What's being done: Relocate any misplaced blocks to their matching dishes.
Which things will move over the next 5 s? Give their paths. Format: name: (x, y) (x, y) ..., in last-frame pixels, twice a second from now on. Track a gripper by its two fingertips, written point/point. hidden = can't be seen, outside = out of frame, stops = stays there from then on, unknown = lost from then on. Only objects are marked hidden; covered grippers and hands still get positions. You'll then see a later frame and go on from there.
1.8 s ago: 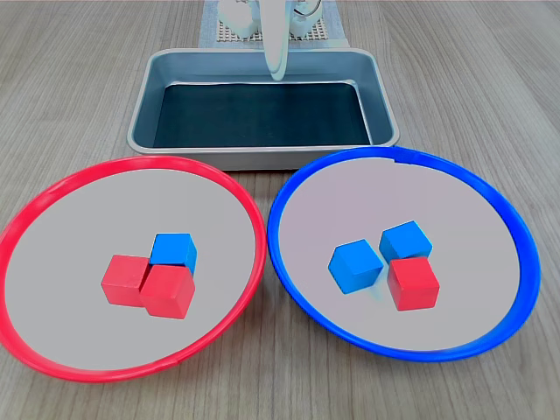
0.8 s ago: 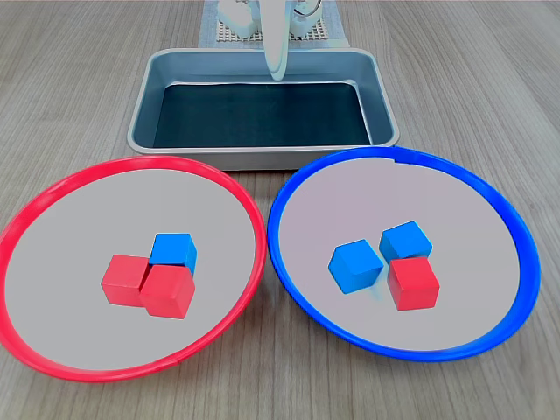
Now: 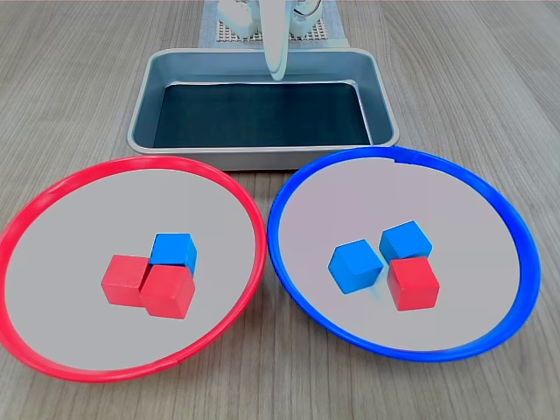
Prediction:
blue cube: (173, 255) (173, 255) (173, 255) (173, 255) (173, 255) (173, 255) (173, 255) (173, 255) (172, 248) (172, 238) (246, 163)
red cube: (127, 281) (127, 281) (127, 281) (127, 281) (127, 281) (127, 281) (127, 281) (127, 281) (123, 284) (117, 287) (117, 287)
white robot gripper: (277, 79)/(275, 72) (277, 79)/(275, 72) (272, 34)/(272, 24) (221, 53)/(230, 47) (162, 108)/(190, 111) (138, 175)/(194, 183) (142, 223)/(212, 230) (137, 258)/(209, 267) (141, 257)/(204, 266) (147, 248)/(198, 257) (221, 178)/(272, 188)

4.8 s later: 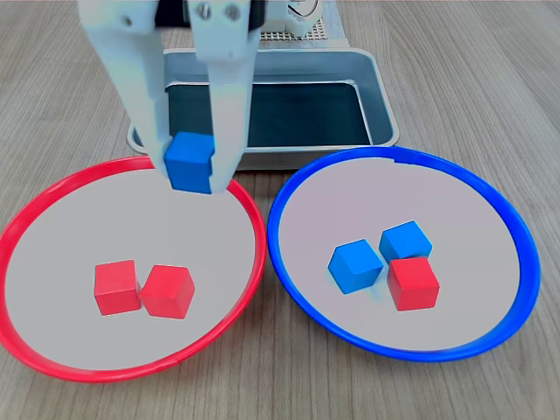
blue cube: (191, 163) (329, 163) (348, 183) (361, 231) (366, 246) (366, 246) (366, 246) (366, 246) (363, 234) (361, 220) (361, 219)
blue cube: (355, 266) (355, 266) (355, 266) (364, 276) (367, 279) (367, 279) (367, 279) (367, 279) (364, 265) (361, 251) (361, 251)
white robot gripper: (167, 178)/(216, 189) (301, 178)/(355, 187) (323, 201)/(376, 202) (333, 210)/(390, 210) (382, 244)/(455, 240) (397, 280)/(480, 267) (381, 310)/(466, 286) (394, 307)/(485, 283) (386, 296)/(474, 275) (377, 290)/(450, 275) (375, 292)/(434, 276)

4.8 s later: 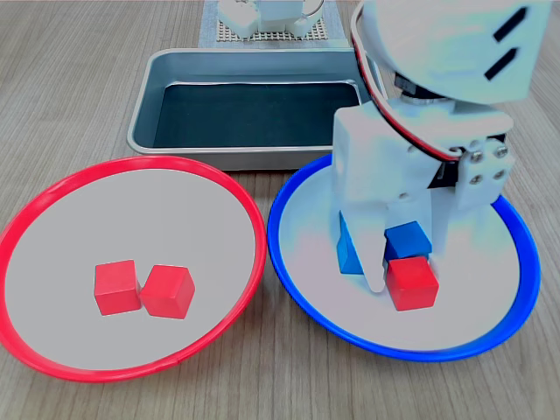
red cube: (411, 283) (400, 283) (405, 270) (303, 241) (201, 212) (157, 243) (150, 249) stops
white robot gripper: (376, 291)/(439, 276) (374, 294)/(426, 276) (377, 281)/(437, 266) (278, 248)/(332, 246) (178, 216)/(228, 226) (130, 244)/(181, 262) (119, 242)/(178, 260) (118, 170)/(179, 182) (219, 107)/(249, 107) (279, 67)/(283, 58) (273, 73)/(270, 65)

